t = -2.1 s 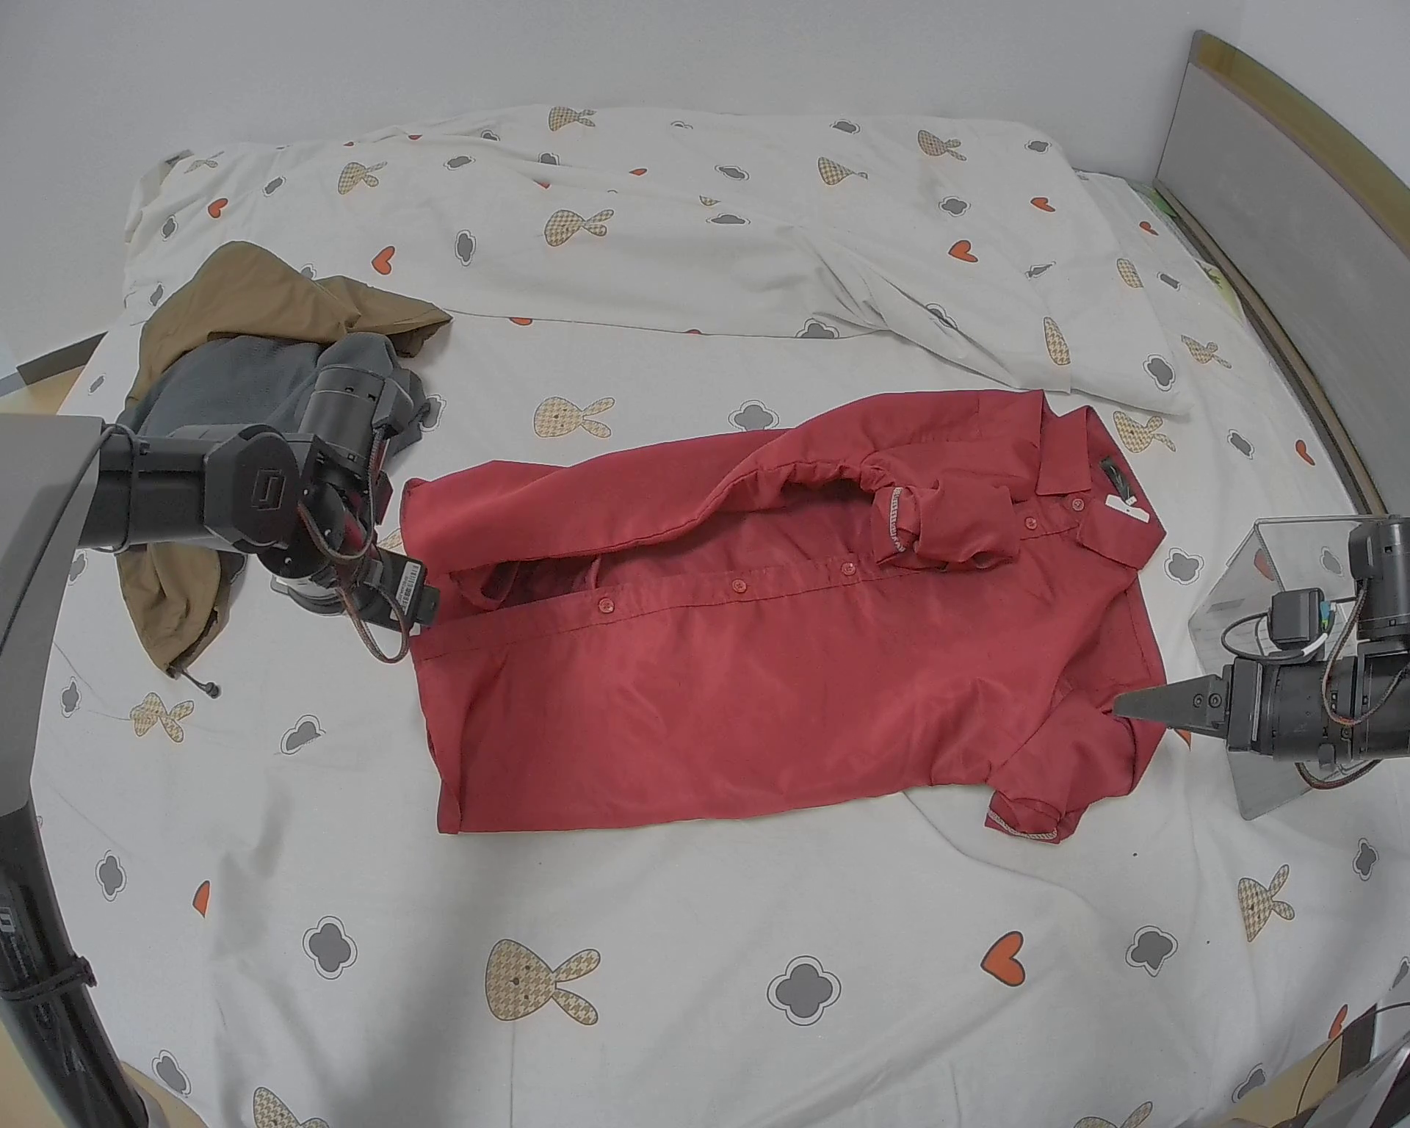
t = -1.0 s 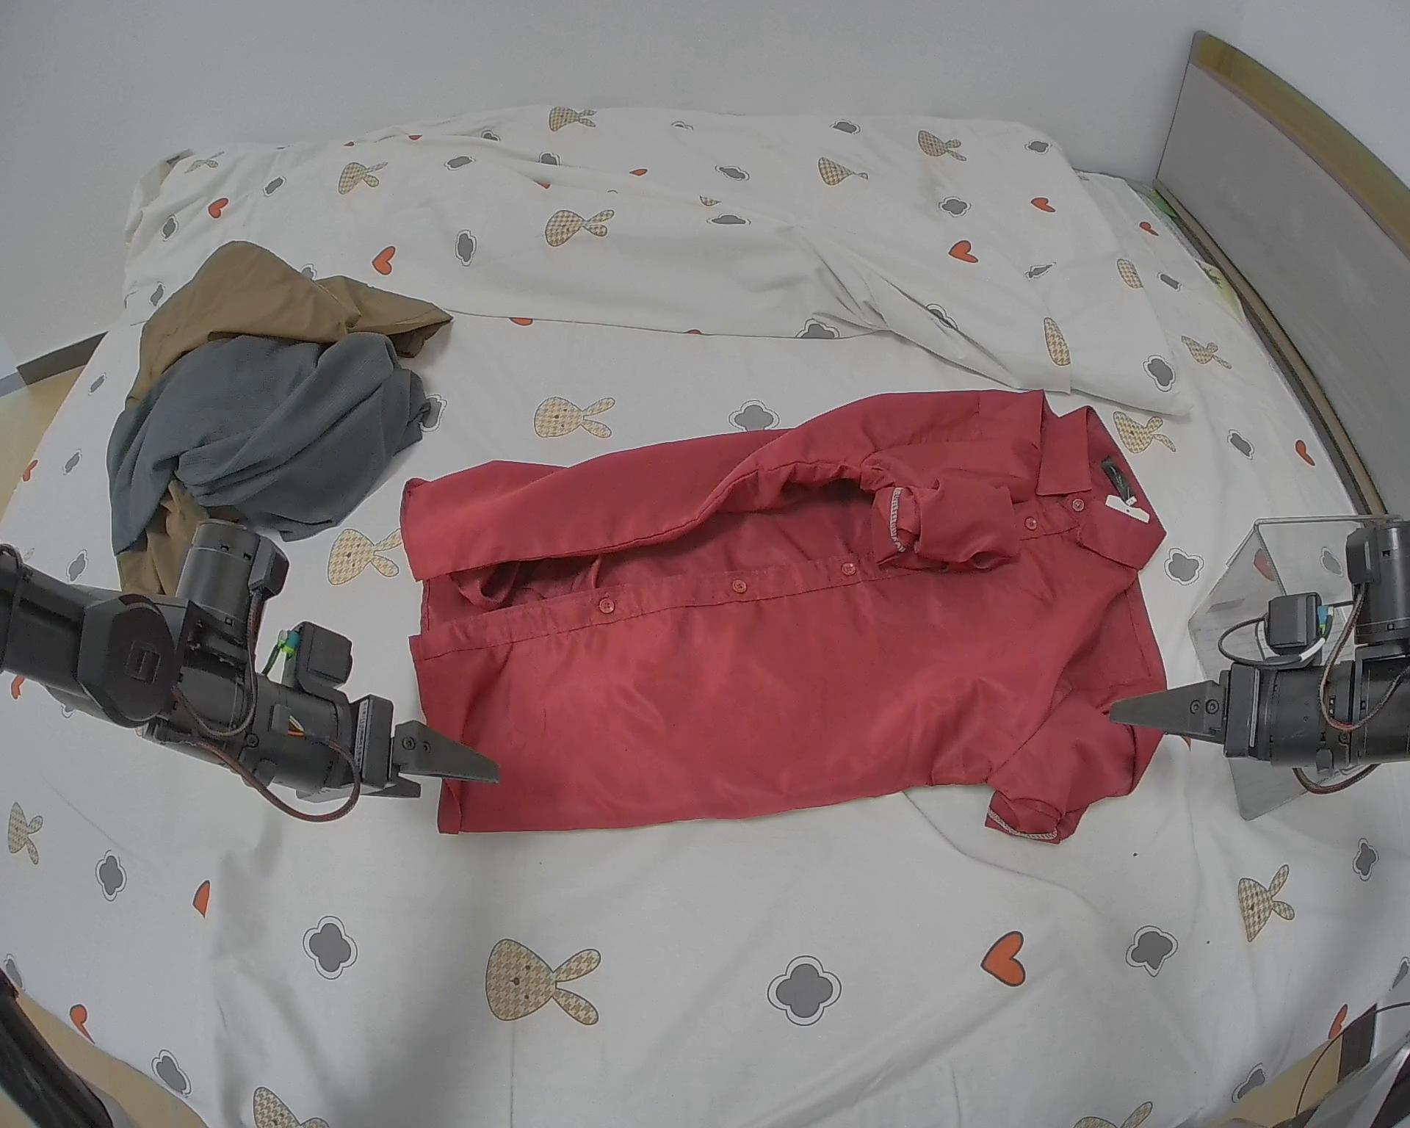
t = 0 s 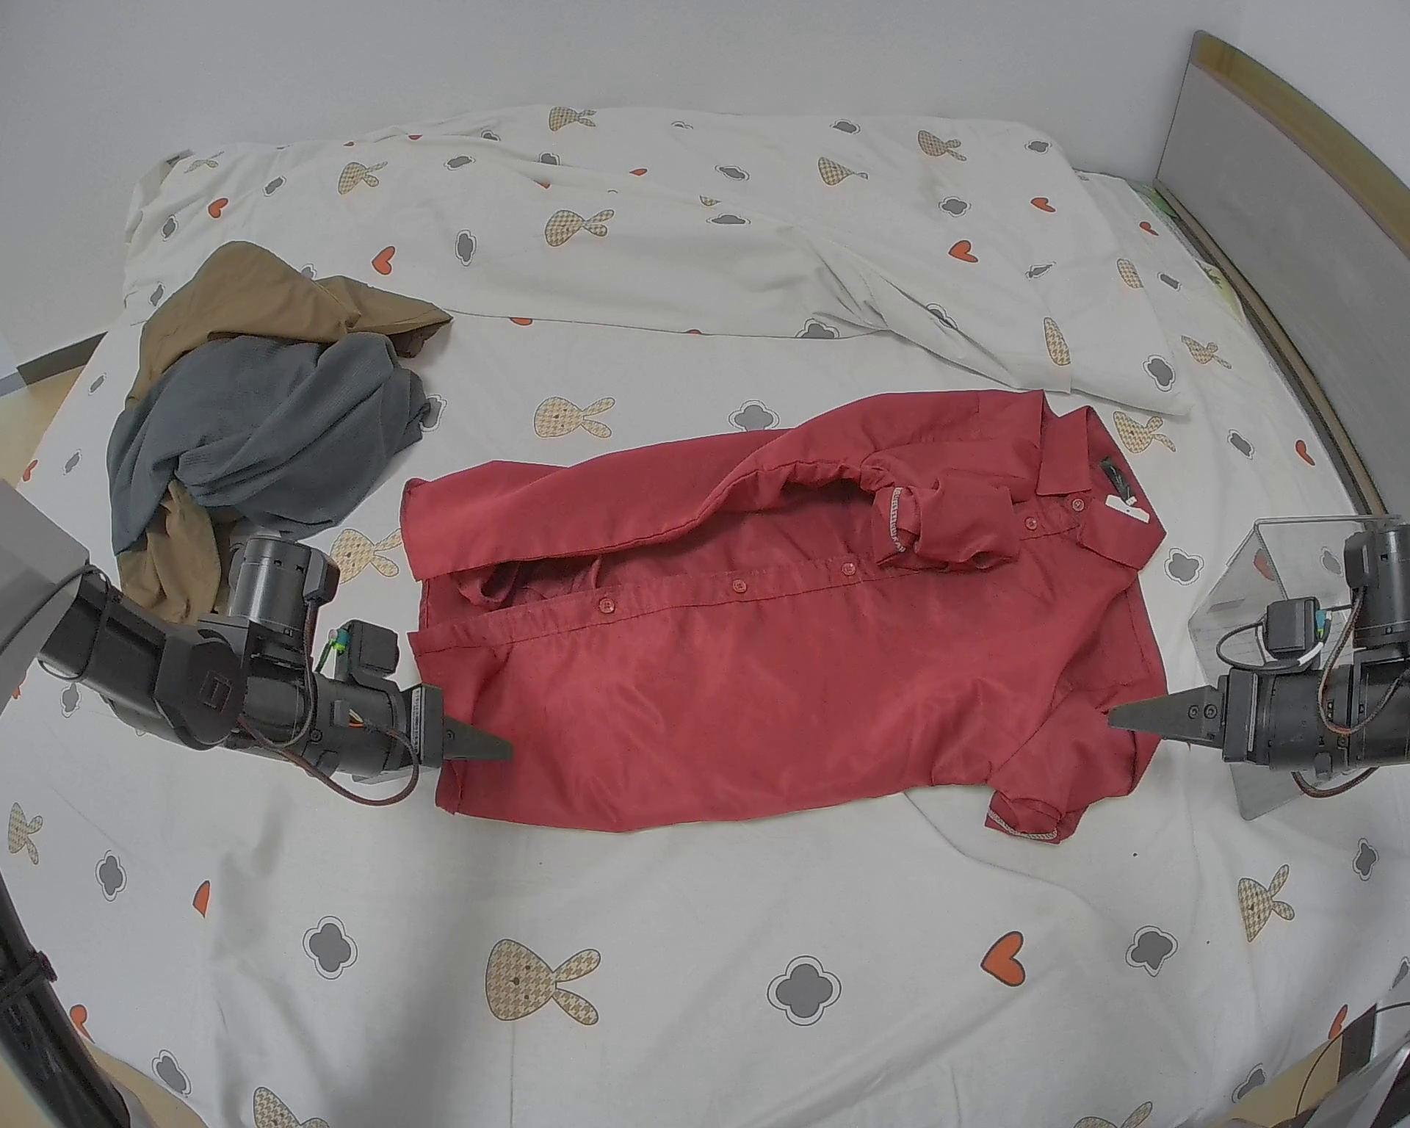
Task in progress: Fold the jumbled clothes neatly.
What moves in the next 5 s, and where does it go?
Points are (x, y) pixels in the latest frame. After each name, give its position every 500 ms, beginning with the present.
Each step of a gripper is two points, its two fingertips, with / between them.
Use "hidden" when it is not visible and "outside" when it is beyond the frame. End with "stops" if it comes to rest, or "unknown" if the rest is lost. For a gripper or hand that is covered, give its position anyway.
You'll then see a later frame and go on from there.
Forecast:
red button-up shirt: (789, 626) (786, 617) (783, 609) (784, 615) (784, 615) (783, 620) (769, 650) (761, 708) (758, 759) (758, 775) (758, 778)
robot's left gripper: (491, 752)/(516, 745) (466, 713)/(470, 710) (441, 706)/(446, 703) (460, 720)/(465, 717) (450, 717)/(455, 714) (437, 717)/(442, 714) (350, 746)/(355, 742) (319, 781)/(323, 777) (317, 839)/(323, 834) (253, 853)/(327, 795) (307, 853)/(382, 806)
robot's right gripper: (1116, 712)/(1169, 728) (1121, 711)/(1172, 731) (1123, 710)/(1175, 733) (1128, 686)/(1179, 716) (1109, 660)/(1154, 703) (1138, 679)/(1141, 683) (1195, 703)/(1197, 708) (1224, 771)/(1225, 775) (1221, 829)/(1223, 832) (1227, 753)/(1272, 789) (1235, 748)/(1280, 778)

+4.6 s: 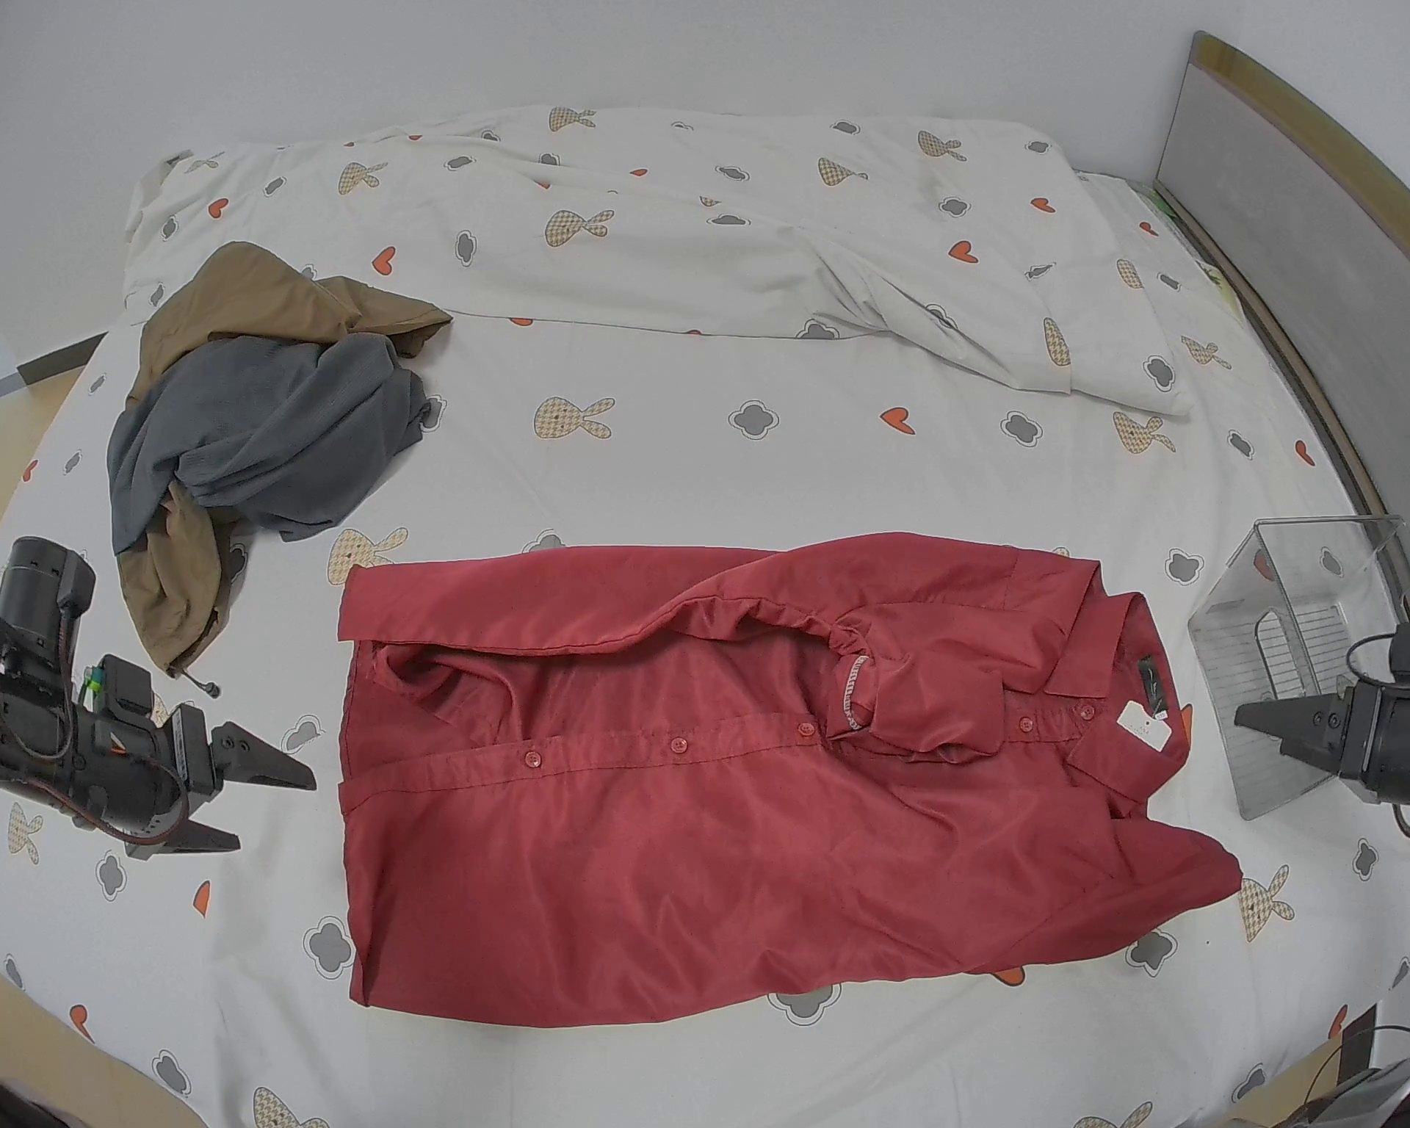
robot's left gripper: (244, 833)/(316, 774) (314, 874)/(391, 830) (295, 956)/(378, 967) (331, 847)/(409, 852) (344, 735)/(421, 707) (340, 702)/(416, 664) (332, 696)/(407, 658) (329, 697)/(403, 661) (329, 699)/(403, 664) stops
robot's right gripper: (1244, 713)/(1288, 746) (1221, 764)/(1267, 796) (1191, 787)/(1232, 825) (1239, 652)/(1262, 682) (1210, 834)/(1284, 757) (1113, 1117)/(1191, 997) (1008, 1094)/(1096, 991) (1017, 1012)/(1107, 919) (991, 992)/(1082, 903) (1018, 953)/(1046, 928) (1042, 948)/(1049, 942)

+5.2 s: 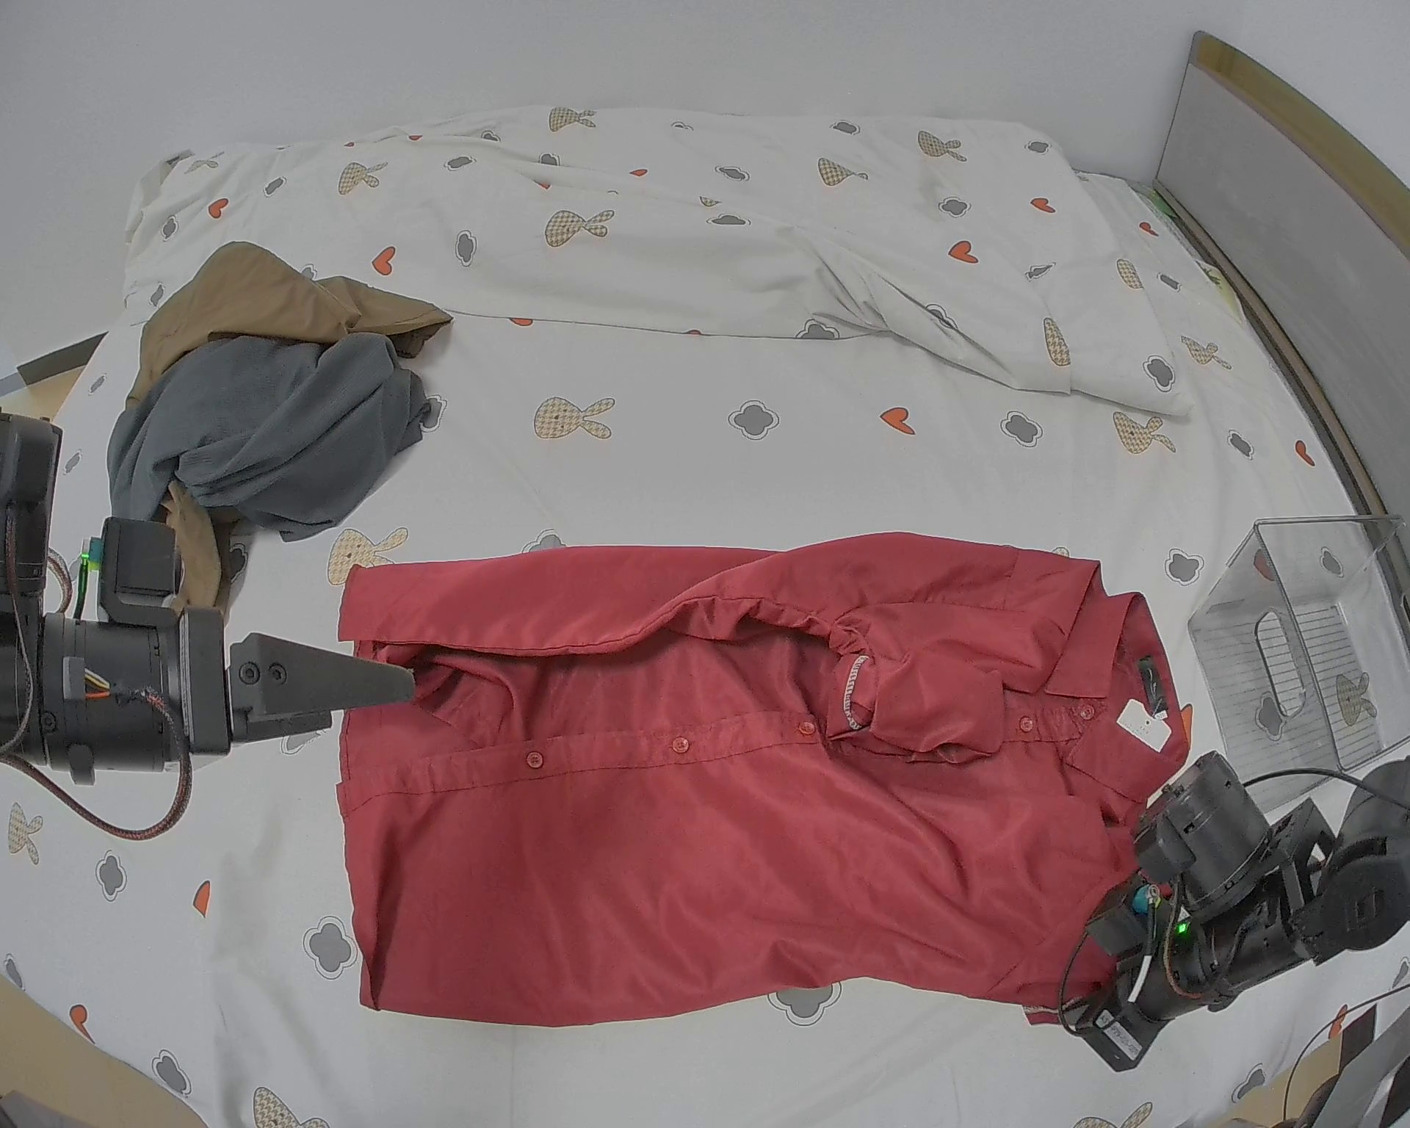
robot's left gripper: (334, 708)/(408, 675) (336, 712)/(411, 685) (338, 715)/(414, 689) (338, 716)/(415, 690) (362, 879)/(446, 874) (335, 974)/(416, 981) (386, 972)/(466, 989) (463, 980)/(475, 982) (421, 991)/(425, 992) (331, 927)/(335, 926) (331, 906)/(381, 888)
robot's right gripper: (1063, 1006)/(1069, 998) (1098, 1075)/(1102, 1067) outside/(1078, 1066) (1063, 1103)/(1111, 1015) (1137, 1051)/(1179, 1003) (1142, 984)/(1160, 938) (1151, 969)/(1166, 927) (1155, 961)/(1171, 921) (1154, 963)/(1170, 924) stops

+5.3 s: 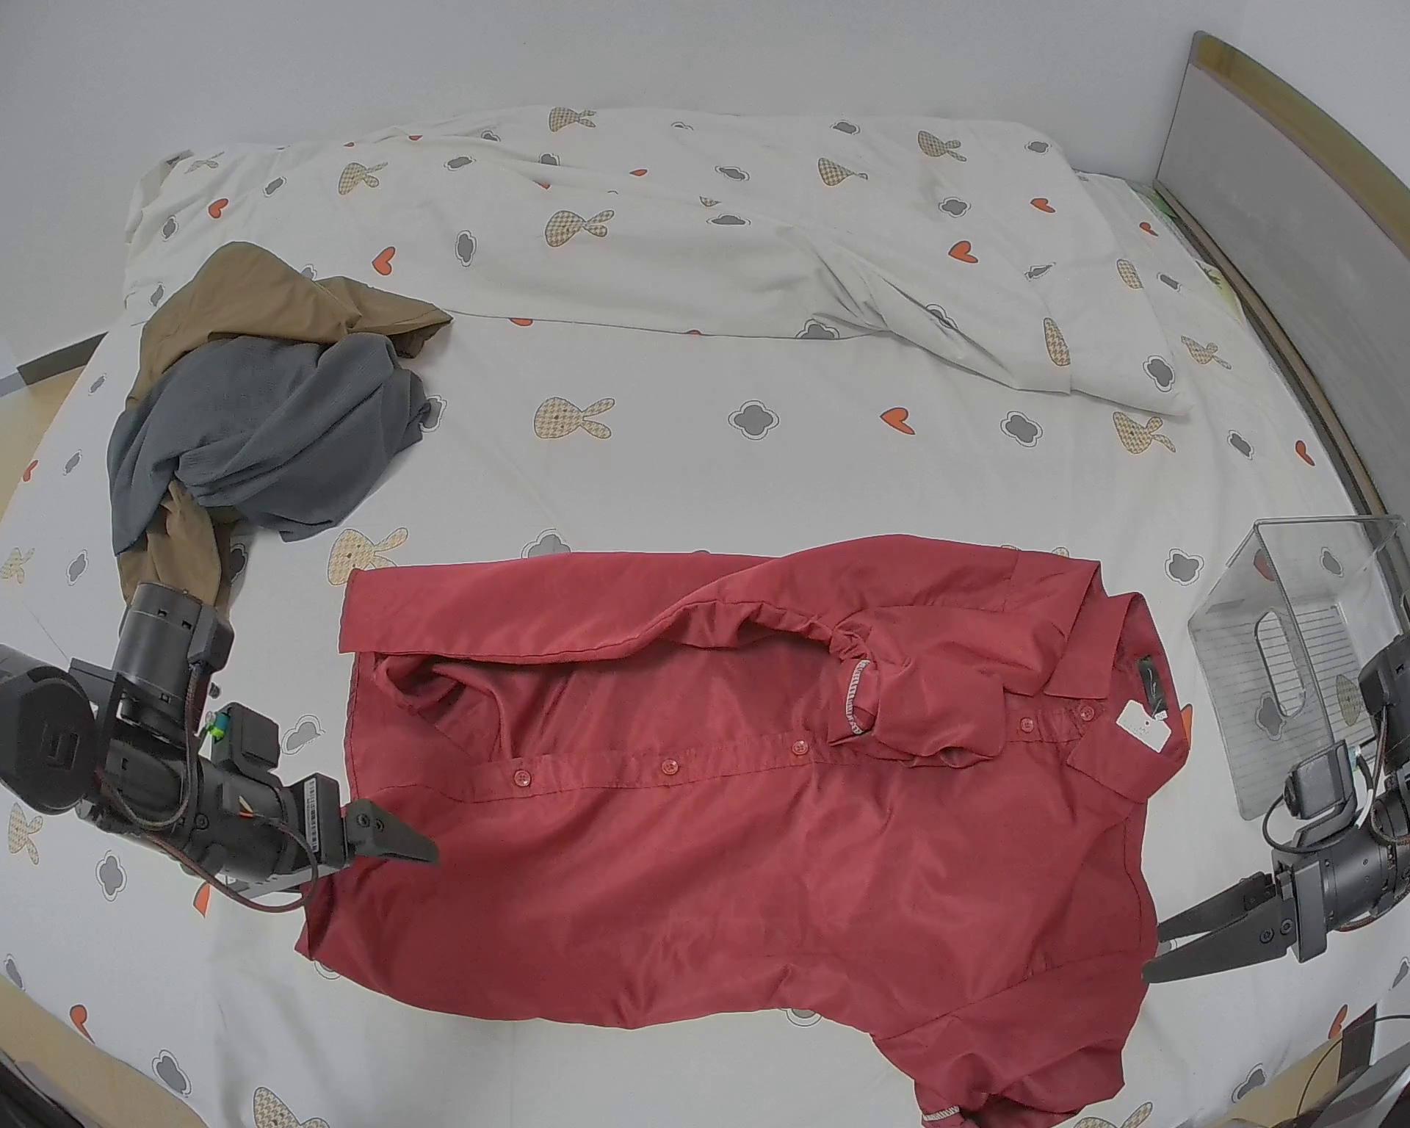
robot's left gripper: (347, 878)/(440, 848) (362, 916)/(453, 906) (362, 929)/(440, 956) (406, 899)/(487, 910) (405, 653)/(482, 607) (333, 747)/(397, 722) (286, 873)/(347, 908) (339, 937)/(403, 1000) (377, 983)/(420, 1024) (381, 970)/(384, 973) (350, 971)/(353, 972)

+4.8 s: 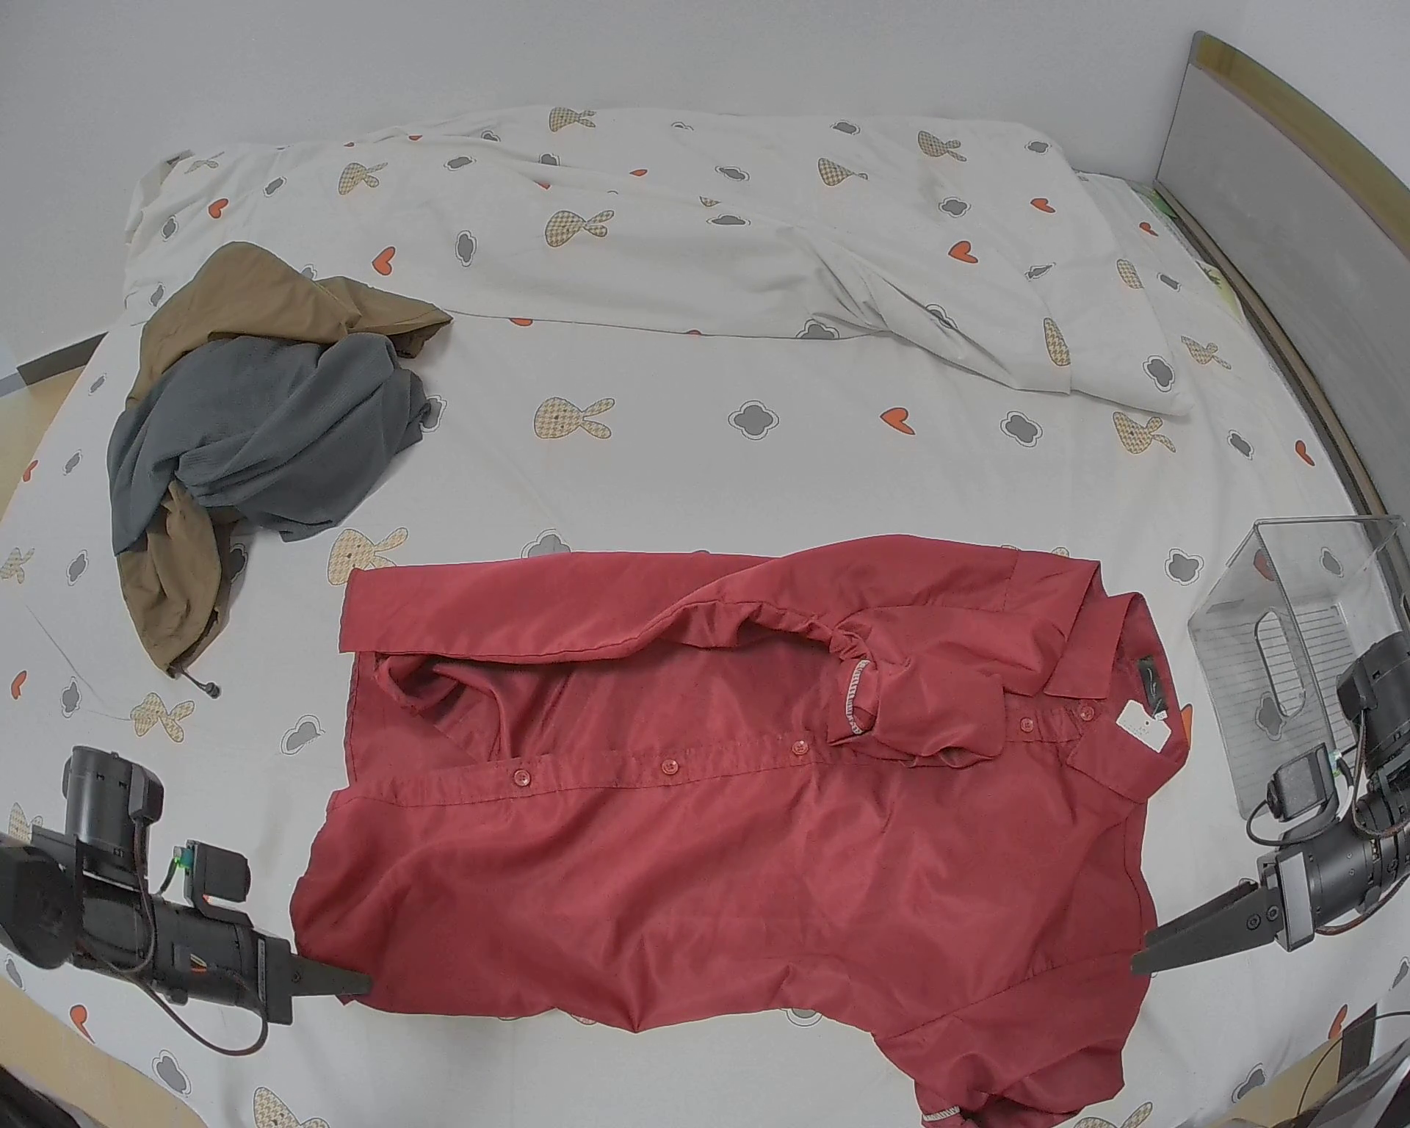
red button-up shirt: (760, 797) (751, 793) (749, 791) (749, 791) (749, 791) (747, 792) (742, 796) (738, 809) (738, 826) (740, 837) (740, 837)
robot's left gripper: (369, 968)/(372, 969) (313, 929)/(316, 929) (301, 905)/(304, 904) (299, 903)/(302, 902) (296, 900)/(299, 899) (292, 901)/(295, 900) (272, 931)/(275, 930) (270, 985)/(273, 984) (258, 1018)/(305, 1010) (210, 912)/(273, 895) (235, 772)/(291, 743)
robot's right gripper: (1139, 965)/(1151, 942) (1148, 955)/(1195, 952) (1129, 953)/(1173, 965) (1106, 964)/(1139, 981) (1097, 978)/(1133, 992) (1096, 987)/(1098, 988) (1160, 928)/(1162, 931) (1196, 910)/(1197, 913) (1195, 923)/(1201, 938) (1225, 848)/(1261, 873) (1184, 1053)/(1248, 1000)

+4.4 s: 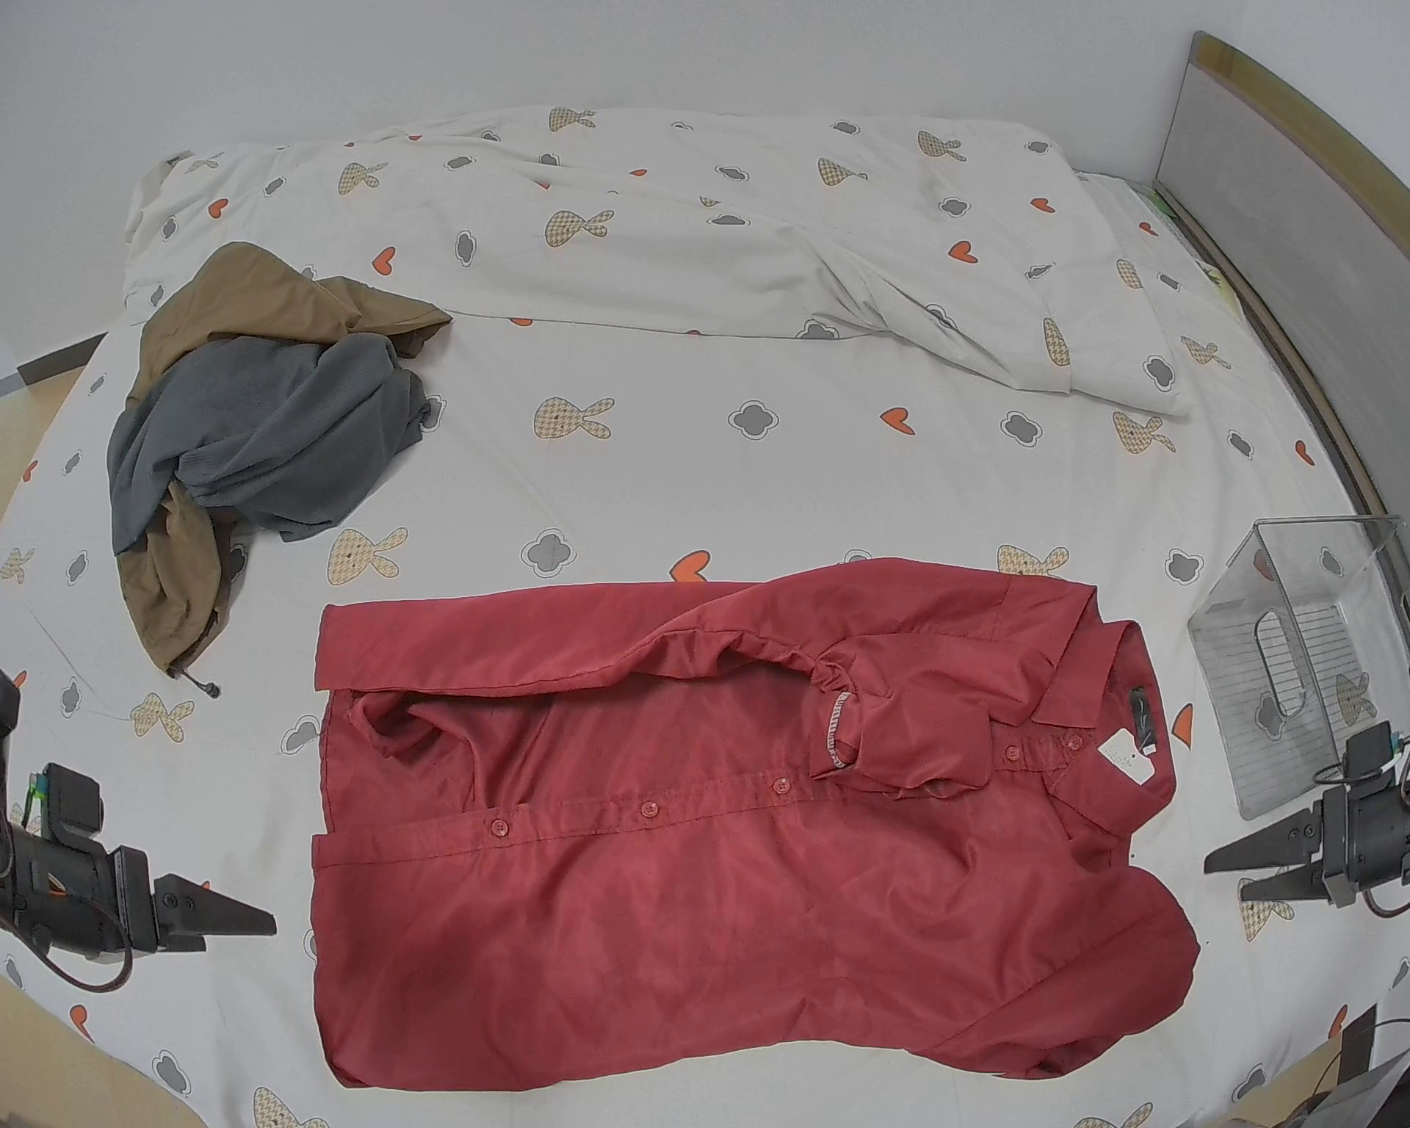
robot's left gripper: (209, 934)/(275, 915) (230, 816)/(287, 794) (274, 662)/(326, 609) (289, 626)/(340, 562) (284, 621)/(333, 557) (287, 627)/(336, 564) stops
robot's right gripper: (1210, 868)/(1246, 897) (1193, 999)/(1252, 970) outside/(1228, 1063) (1043, 1124)/(1109, 996) (1049, 1111)/(1118, 996) outside/(1127, 1015) outside/(1094, 1070) outside/(1091, 1029) outside/(1091, 1014) outside/(1063, 1030) outside/(1067, 1048)

